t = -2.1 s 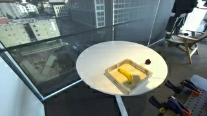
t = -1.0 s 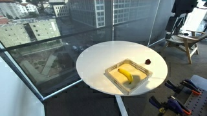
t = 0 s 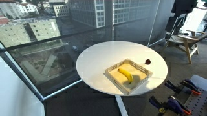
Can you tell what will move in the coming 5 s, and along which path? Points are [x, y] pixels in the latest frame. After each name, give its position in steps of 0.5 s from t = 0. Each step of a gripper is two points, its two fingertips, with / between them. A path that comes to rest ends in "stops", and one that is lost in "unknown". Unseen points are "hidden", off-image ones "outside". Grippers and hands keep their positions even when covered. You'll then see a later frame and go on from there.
gripper: [175, 35]/[168, 39] [171, 34]/[163, 38] [170, 32]/[162, 35] [170, 31]/[161, 33] [170, 31]/[161, 33] [170, 30]/[163, 33] [170, 28]/[164, 31] [167, 29]/[163, 32] [164, 30]/[161, 34] [161, 34]/[157, 38] [157, 39]/[153, 42]

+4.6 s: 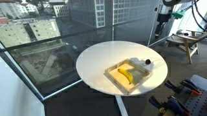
gripper: [160, 35]/[157, 39] [157, 39]/[153, 42] [155, 40]/[151, 43] [155, 40]/[151, 43] [155, 40]/[151, 43] [154, 40]/[150, 43] [153, 42]/[149, 45] [154, 44]/[149, 47] [153, 46]/[149, 50] [153, 48]/[149, 51] [152, 49]/[147, 53]

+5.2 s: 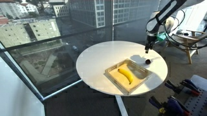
gripper: [151, 50]/[147, 53] [150, 51]/[146, 54] [150, 53]/[147, 57] [151, 56]/[147, 59] [151, 57]/[147, 60] [151, 58]/[147, 61] [151, 59]/[147, 62] [151, 59]/[146, 62] [149, 60]/[147, 62] [150, 60]/[147, 62] [150, 58]/[147, 60]

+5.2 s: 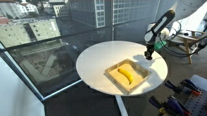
dark red plum: [149, 58] [150, 55] [151, 53] [151, 50] [151, 48] [150, 47] [148, 47] [146, 47] [145, 48] stops
gripper: [150, 57]/[147, 59] [151, 54]/[148, 56] [152, 52]/[149, 54] [153, 49]/[149, 51] [152, 47]/[148, 49] [151, 46]/[147, 48] [150, 46]/[146, 48] [147, 47]/[144, 48] [146, 47]/[142, 49] stops

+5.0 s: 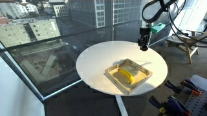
dark red plum: [144, 48] [144, 49] [143, 49] [143, 49] [143, 50] [142, 50] [142, 50] [140, 49] [138, 49] [136, 50] [134, 53]
gripper: [145, 47]/[142, 50] [145, 48]/[141, 50] [145, 48]/[140, 50] [145, 48]/[140, 50] [144, 49]/[139, 51] [144, 49]/[139, 51] [144, 49]/[139, 51] [143, 48]/[138, 50] [140, 48]/[135, 50] [137, 49]/[133, 51] [136, 52]/[132, 54]

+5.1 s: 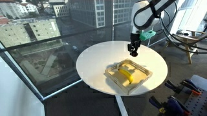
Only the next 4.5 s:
dark red plum: [134, 54] [133, 56] [132, 59] [131, 60] [131, 62] [131, 63] [132, 65] [131, 66] [131, 65] [130, 65]
gripper: [136, 53]/[132, 55] [135, 55]/[131, 58] [133, 57]/[129, 60] [132, 59]/[128, 62] [132, 61]/[128, 63] [132, 62]/[128, 64] [132, 62]/[128, 64] [133, 60]/[127, 64] stops

